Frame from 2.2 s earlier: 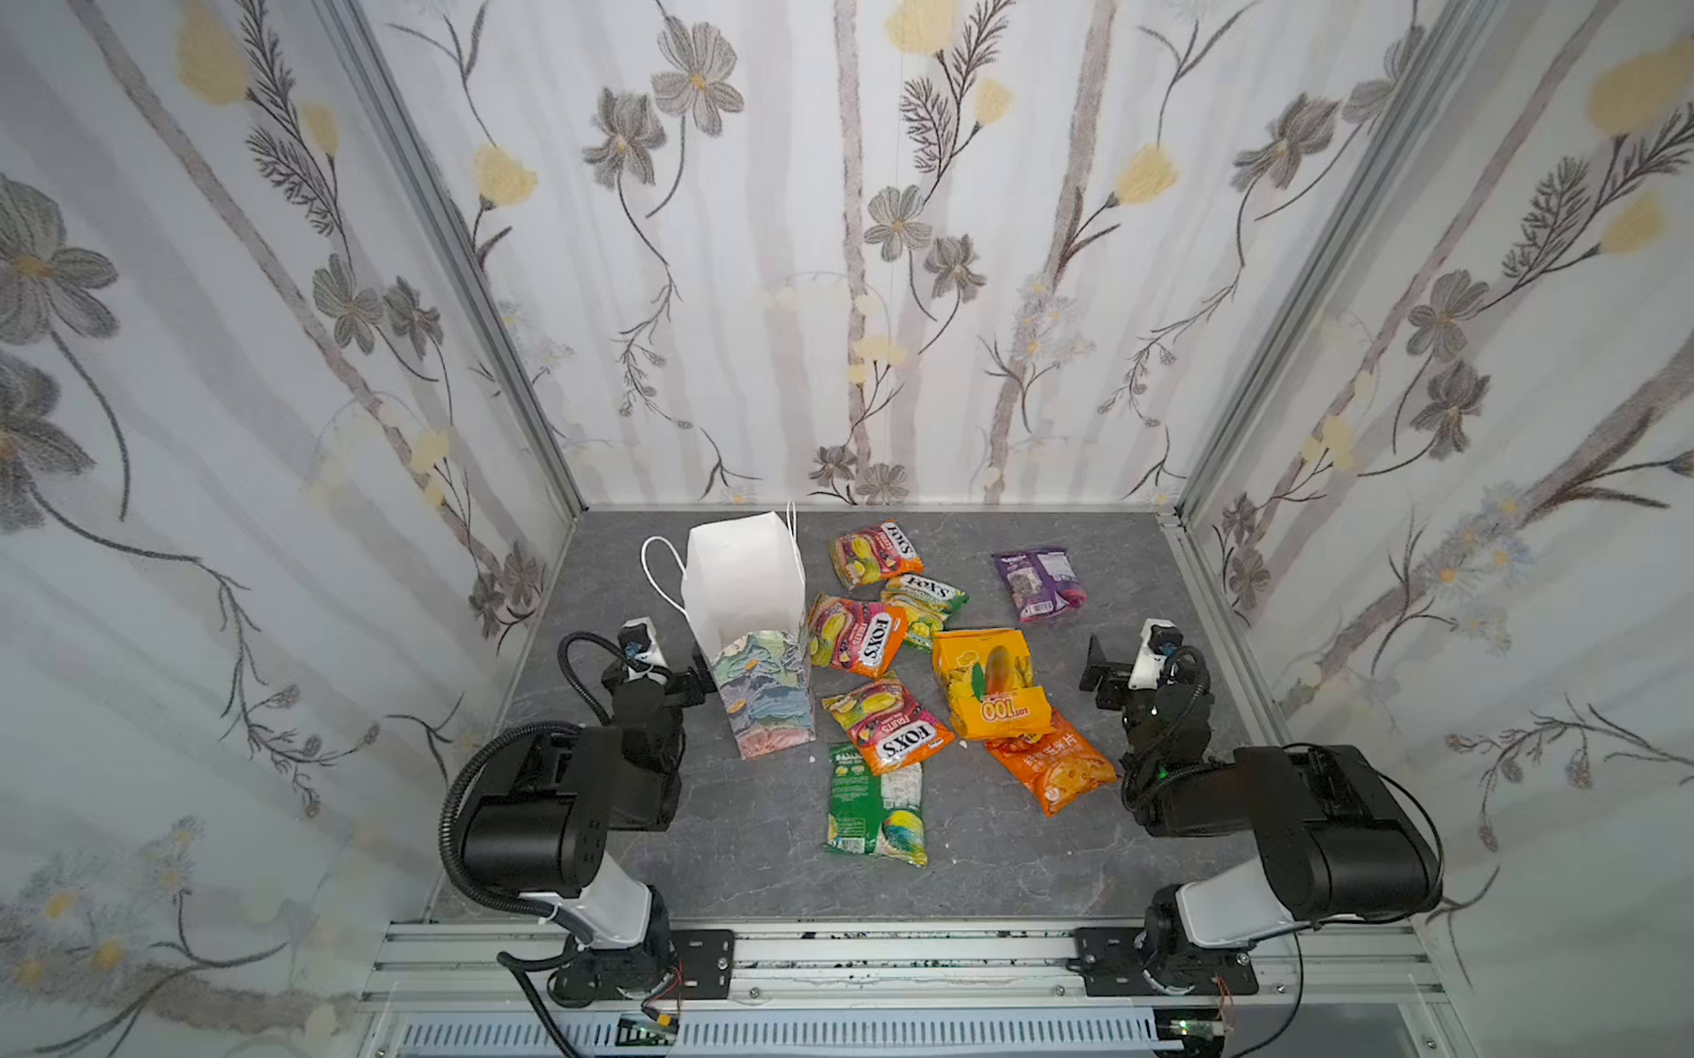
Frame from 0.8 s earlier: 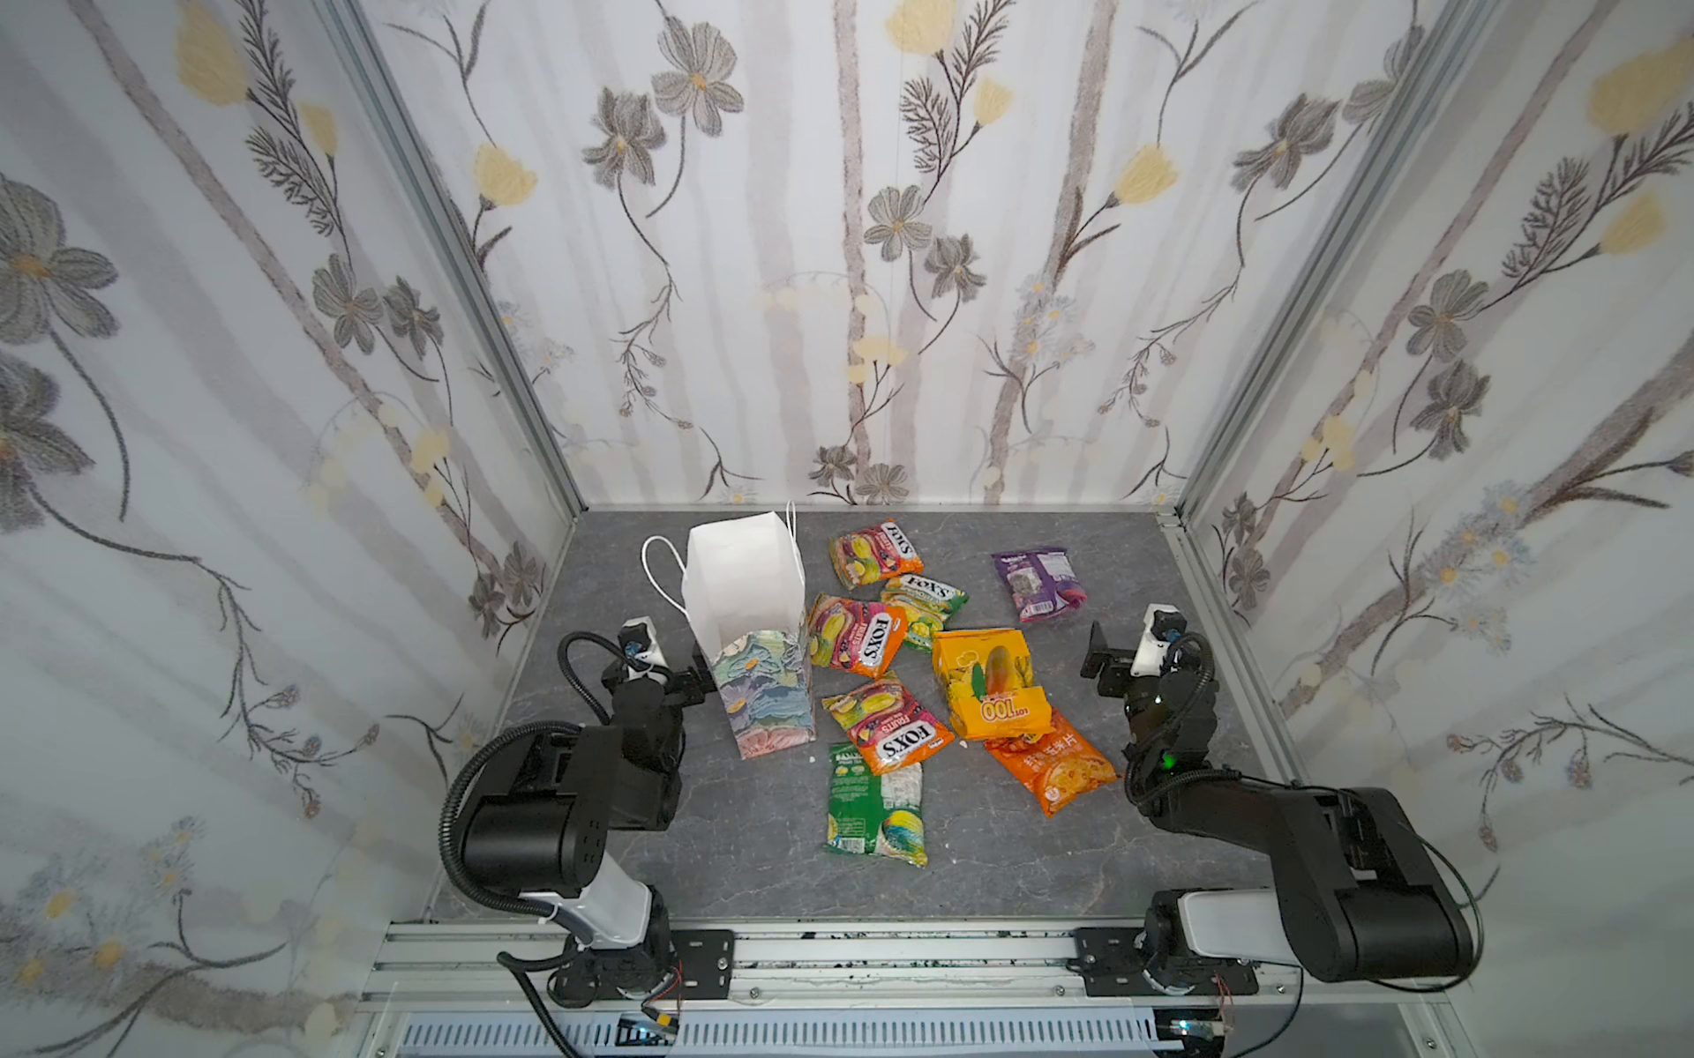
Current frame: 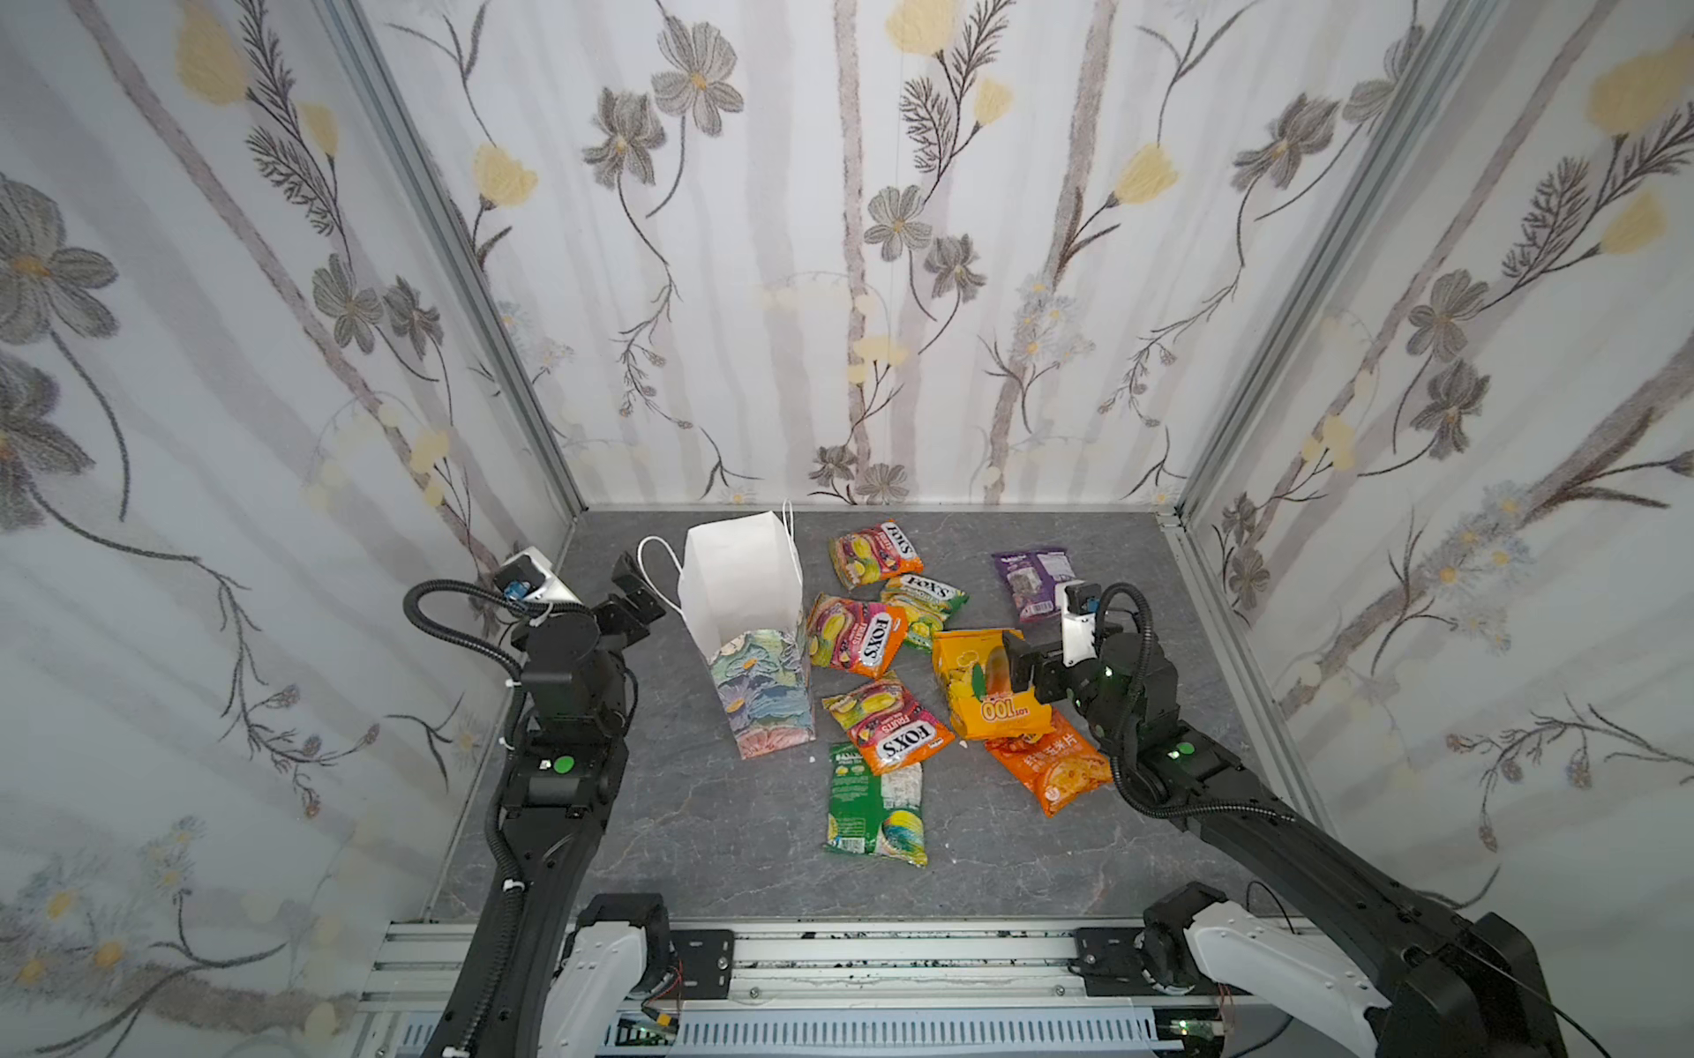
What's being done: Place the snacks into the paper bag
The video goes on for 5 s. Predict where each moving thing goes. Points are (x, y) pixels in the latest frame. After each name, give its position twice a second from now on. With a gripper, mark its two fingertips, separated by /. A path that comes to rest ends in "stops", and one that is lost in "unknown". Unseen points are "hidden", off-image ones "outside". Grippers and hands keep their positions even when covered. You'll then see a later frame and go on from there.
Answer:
robot's left gripper: (548, 596)/(618, 557) (539, 556)/(623, 524) (587, 575)/(666, 556) (607, 575)/(674, 561) (637, 564)/(670, 558) (654, 557)/(655, 556) stops
robot's right gripper: (1004, 635)/(1068, 619) (972, 632)/(1031, 610) (963, 663)/(1017, 644) (965, 681)/(1017, 663) (969, 724)/(1013, 708) (967, 781)/(1005, 773) (935, 833)/(969, 814) (909, 857)/(942, 830) (900, 871)/(932, 844) stops

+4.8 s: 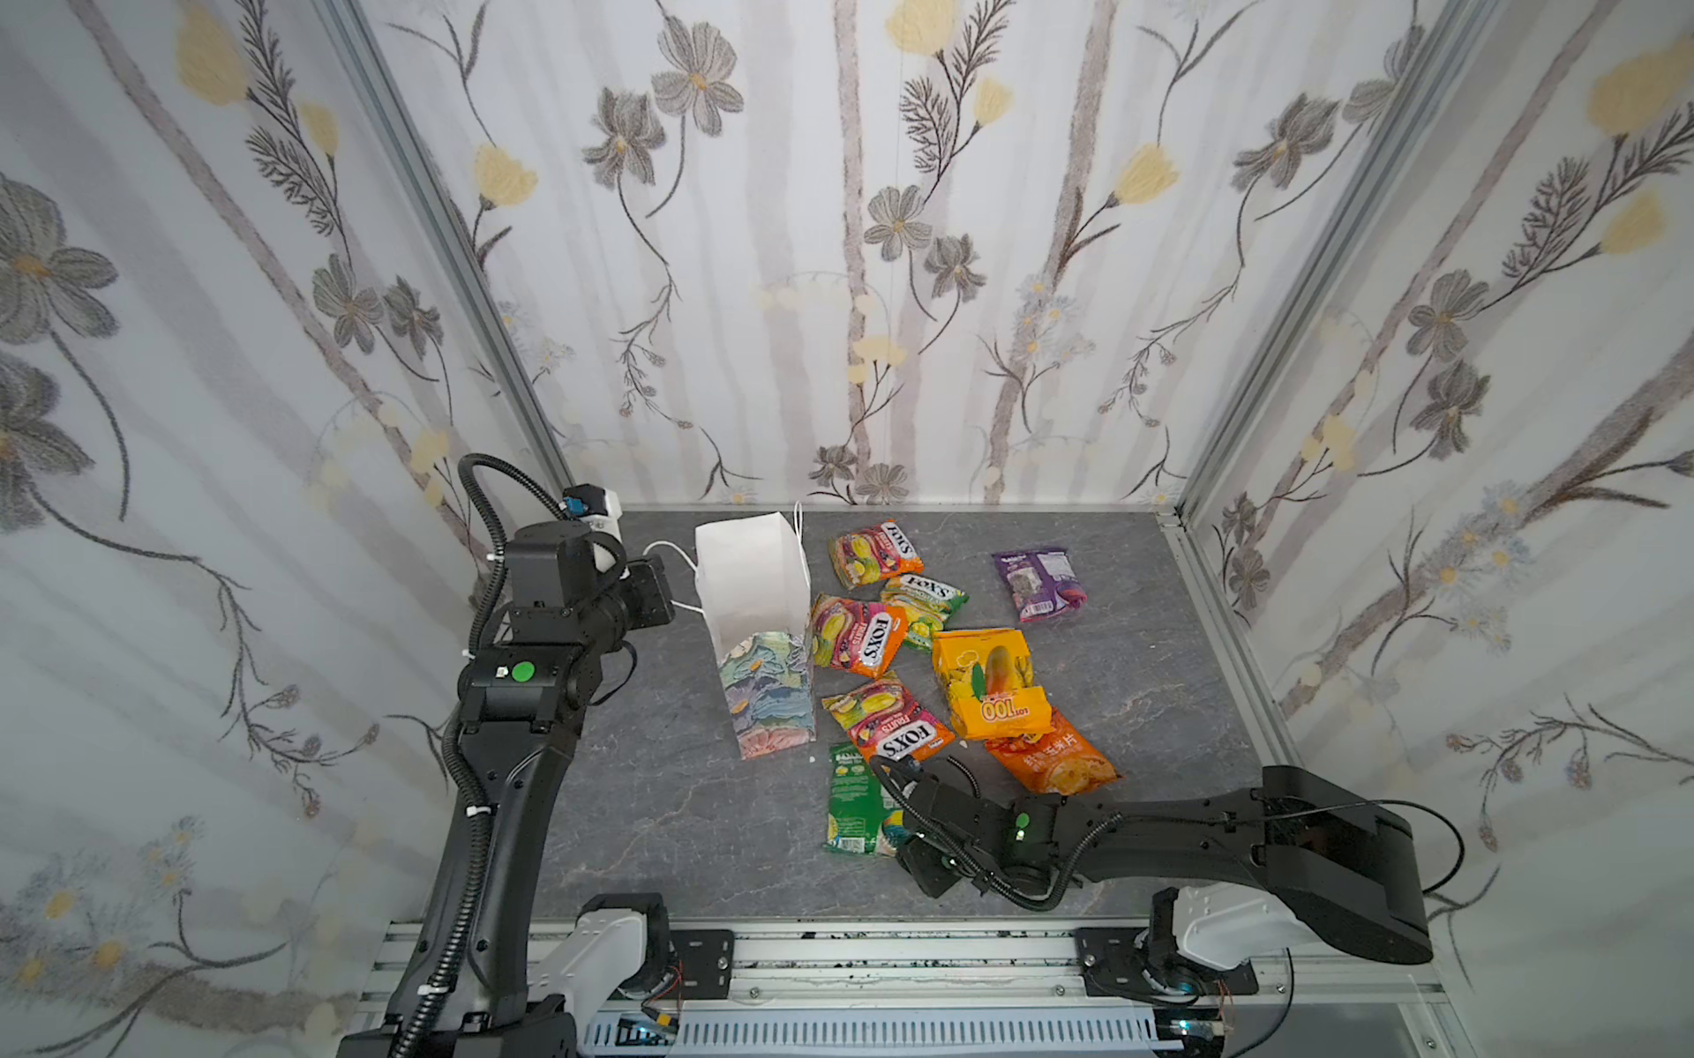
green snack packet: (876, 804) (873, 799) (876, 799) (884, 791) (886, 775) (876, 752) (854, 717) (818, 681) (778, 634) (748, 579) (725, 544)
robot's right gripper: (900, 861)/(924, 843) (905, 853)/(912, 848) (909, 848)/(909, 848) (911, 825)/(911, 824) (919, 789)/(920, 788) (915, 760)/(915, 759) (895, 729)/(895, 728) (860, 688)/(860, 687) (813, 630)/(813, 629) (776, 581)/(776, 581) (749, 563)/(750, 563)

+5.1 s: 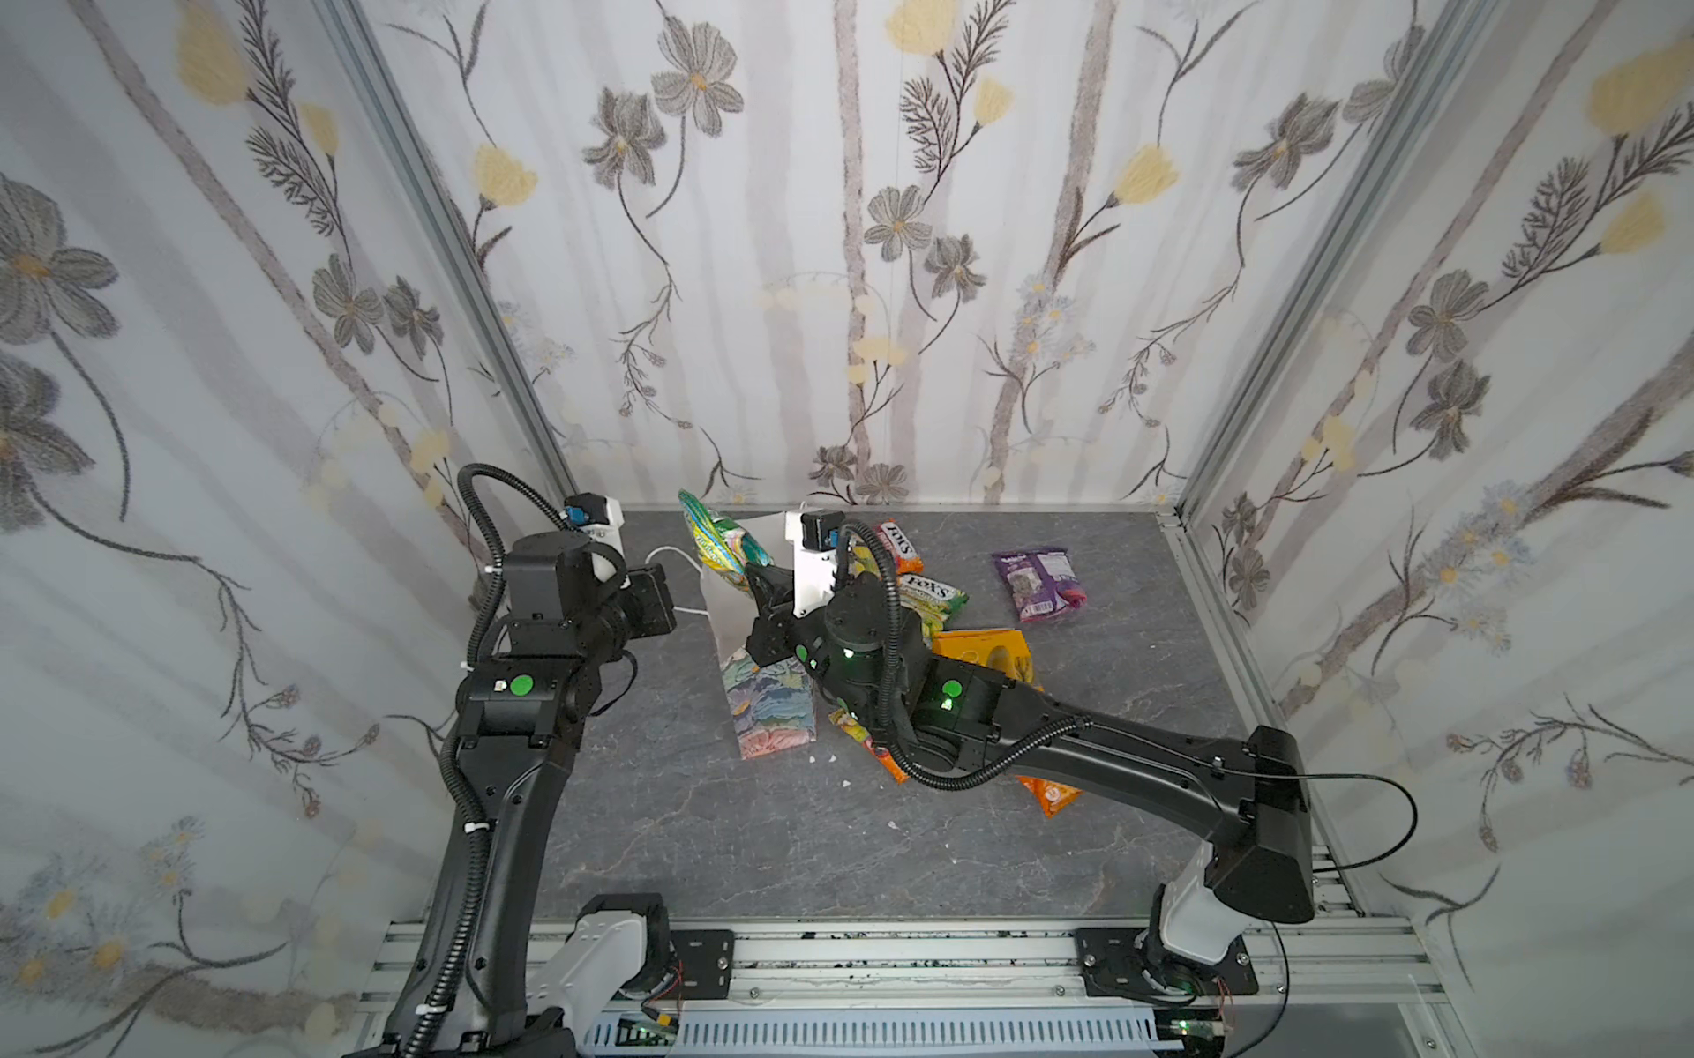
green snack packet: (723, 545) (732, 547) (744, 554) (757, 561) (760, 574) (754, 624) hidden hidden hidden hidden hidden
robot's right gripper: (748, 567)/(748, 567) (746, 569)/(746, 568) (757, 577)/(757, 577) (767, 583)/(768, 583) (764, 584)/(768, 584) (749, 585)/(772, 584) (722, 571)/(750, 564) (775, 570)/(804, 560) (958, 607)/(988, 606) (1054, 681)/(1088, 693) (1051, 751)/(1088, 768)

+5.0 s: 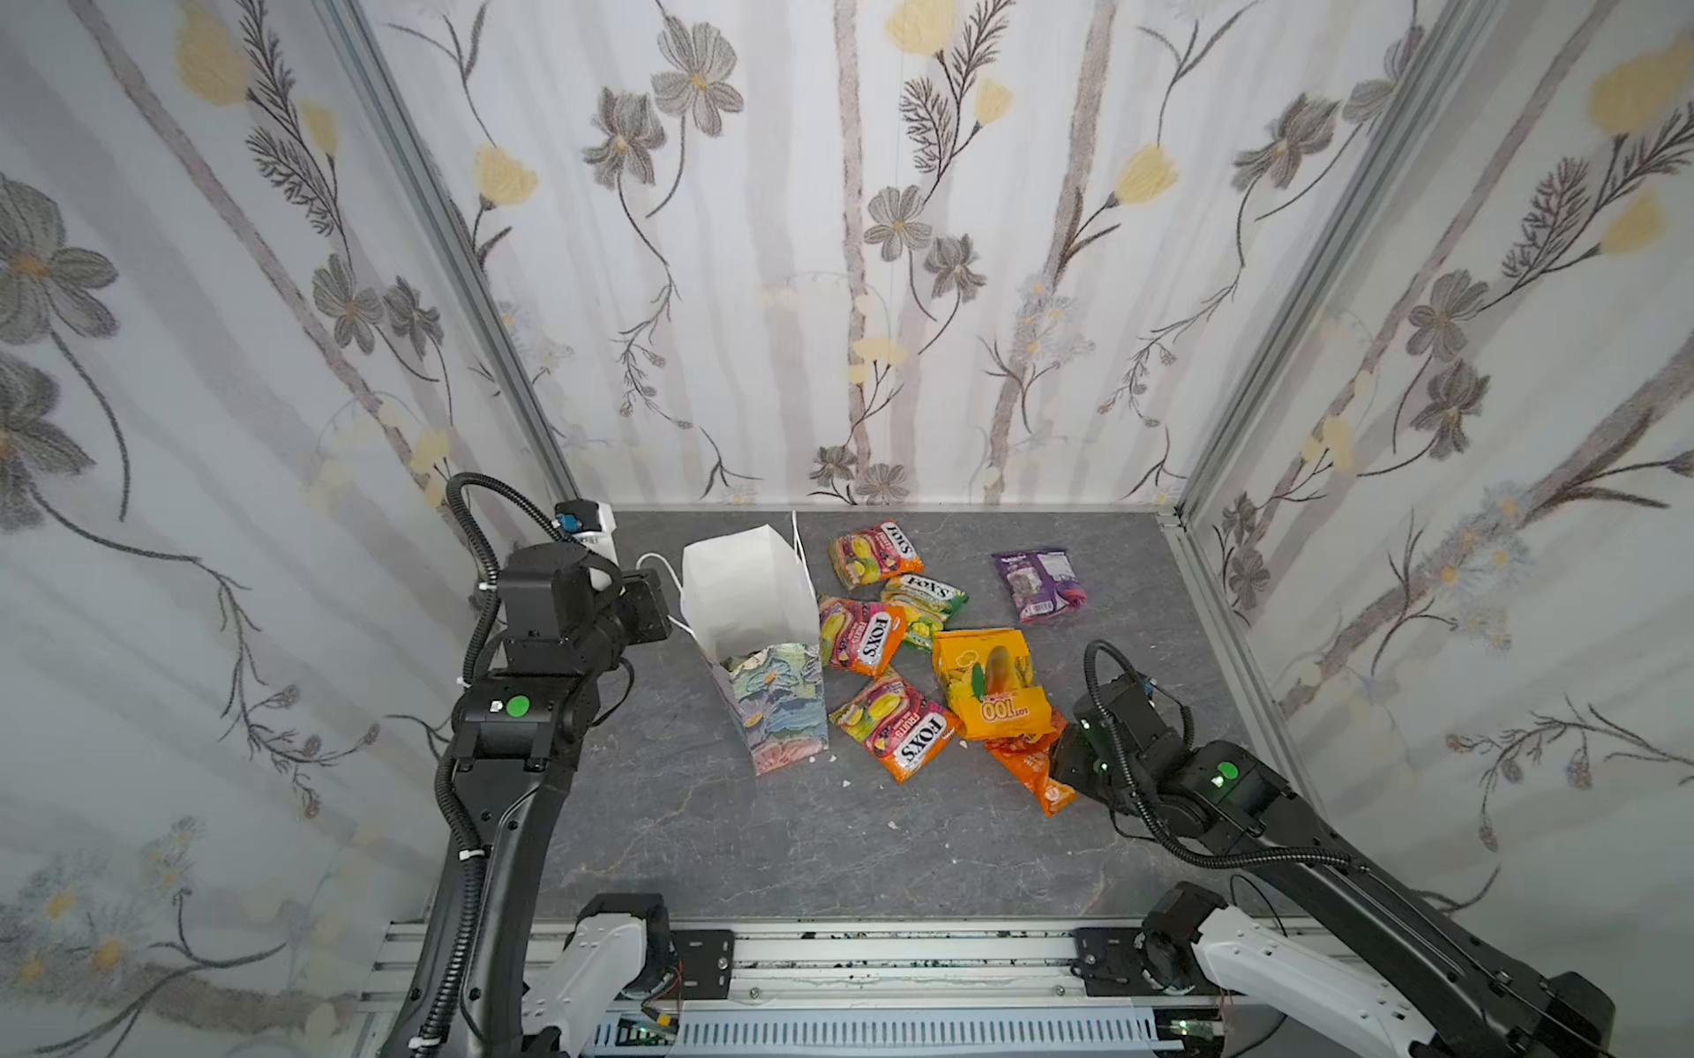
orange snack packet: (1051, 759) (1051, 759) (1051, 759) (1051, 759) (1051, 759) (1051, 759) (1056, 758) (1083, 745) (1093, 732) (1093, 699) (1079, 657)
robot's right gripper: (1051, 751)/(1088, 768) (1049, 791)/(1087, 810) (1048, 788)/(1085, 807) (1044, 792)/(1081, 810) (1045, 796)/(1079, 813) (1056, 803)/(1066, 808) (1070, 799)/(1070, 800) (1088, 777)/(1088, 777) (1096, 759)/(1096, 759) (1105, 733)/(1106, 733) (1103, 699)/(1104, 699)

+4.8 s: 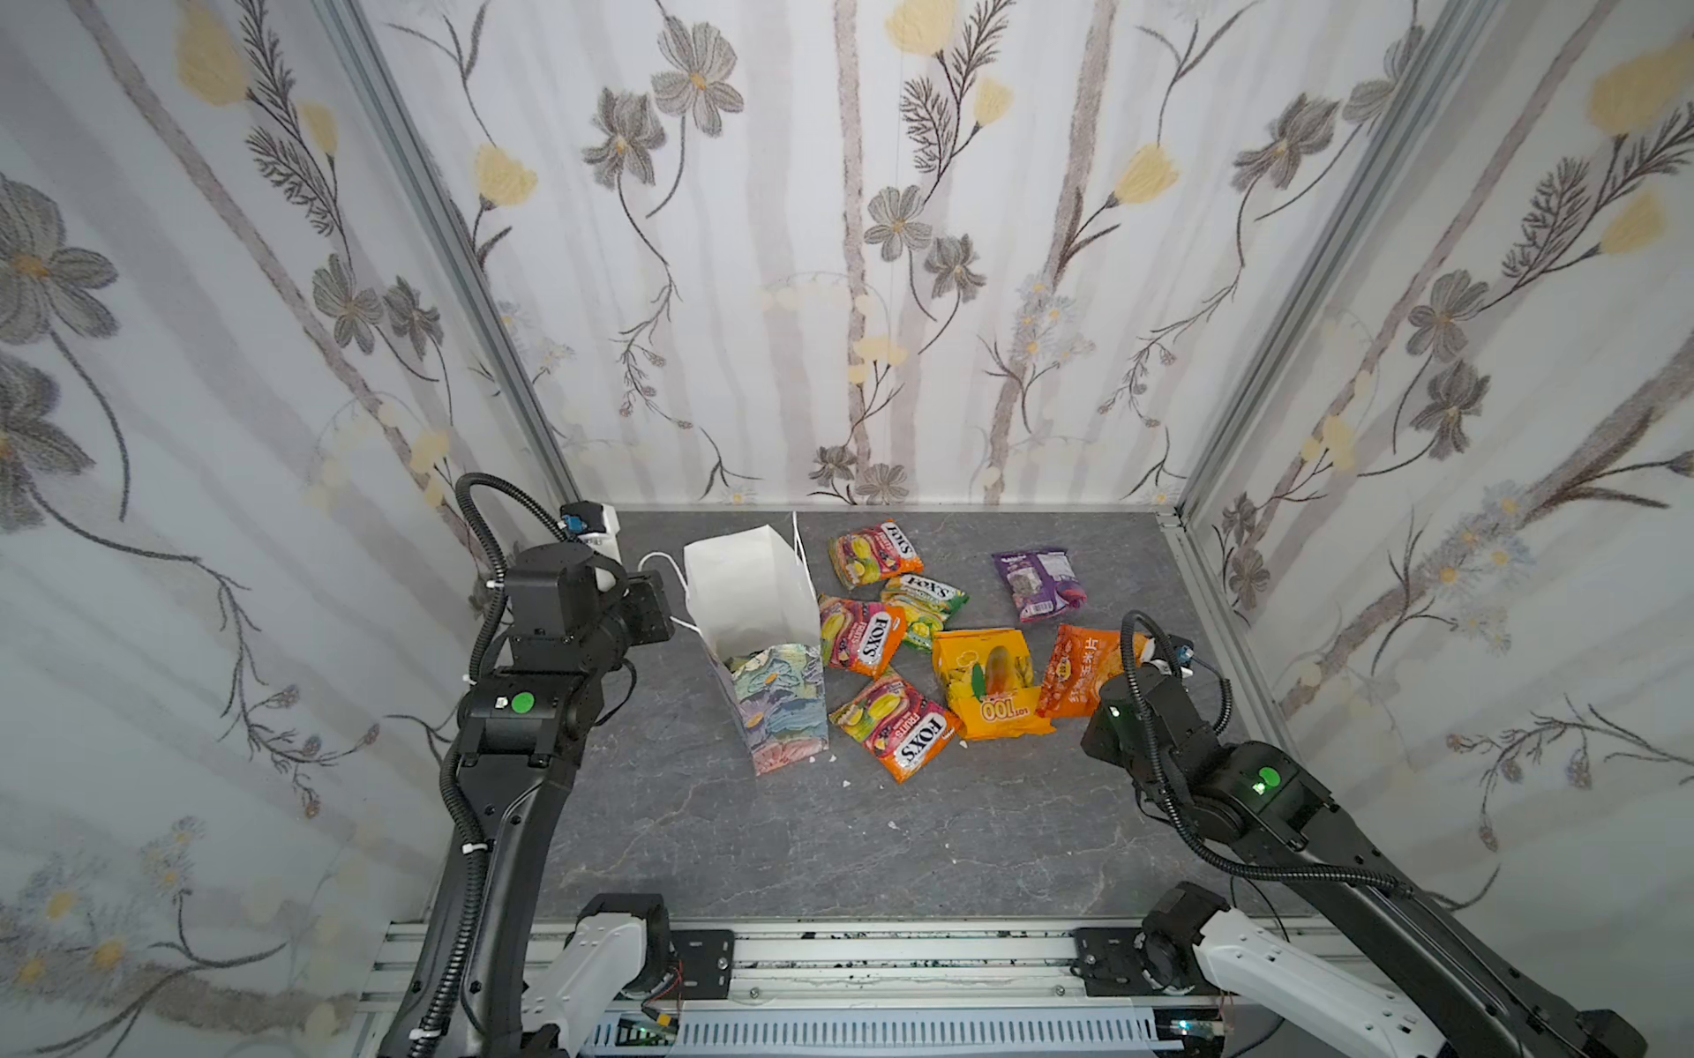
orange snack packet: (1091, 674) (1065, 637) (1016, 590) (959, 539) (891, 497) (808, 508) (755, 542) (734, 570) (734, 588) (738, 594) (752, 609)
robot's right gripper: (1110, 711)/(1110, 711) (1088, 679)/(1089, 679) (1046, 631)/(1047, 631) (1001, 582)/(1001, 582) (935, 538)/(936, 538) (854, 546)/(855, 546) (804, 580)/(804, 580) (777, 606)/(778, 606) (776, 620)/(777, 620) (776, 623)/(776, 623) (761, 626)/(778, 618)

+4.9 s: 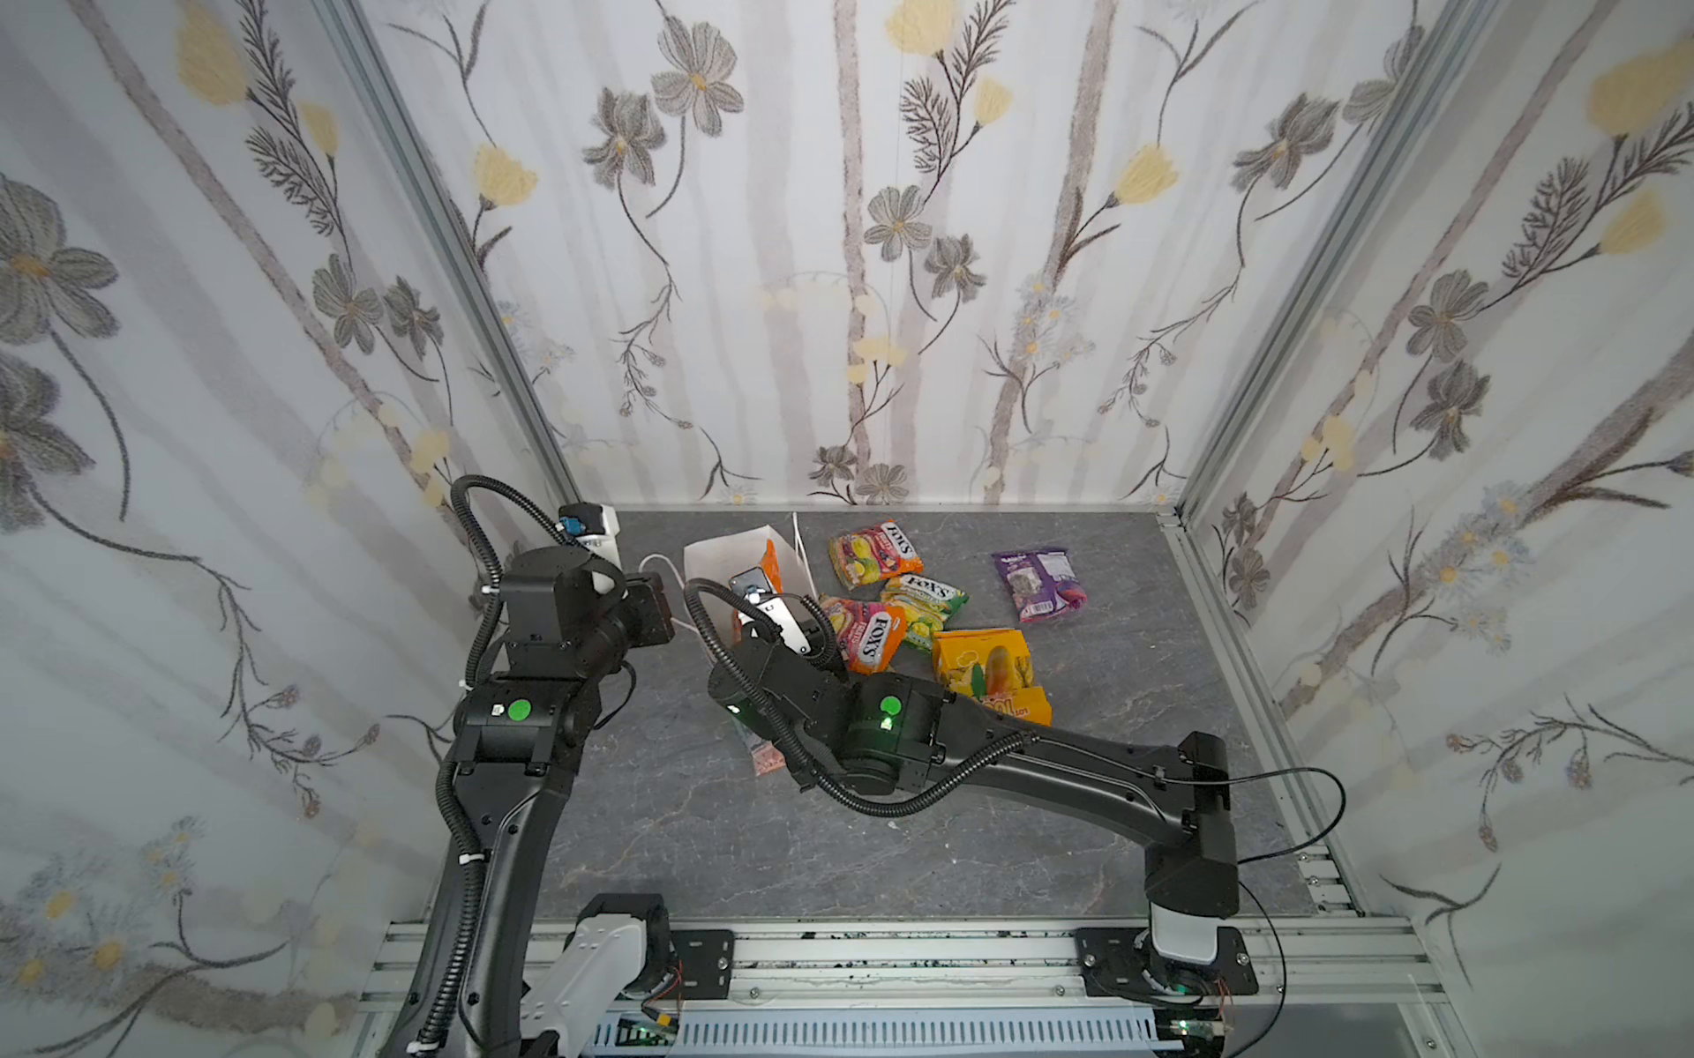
orange snack packet: (752, 606) (753, 629) (754, 652) stops
robot's right gripper: (765, 625)/(776, 620) (754, 627)/(773, 618) (784, 622)/(804, 613) (931, 631)/(953, 628) (960, 709)/(986, 711) (944, 749)/(975, 758) (931, 759)/(965, 771) (914, 767)/(947, 778) (903, 773)/(933, 784) stops

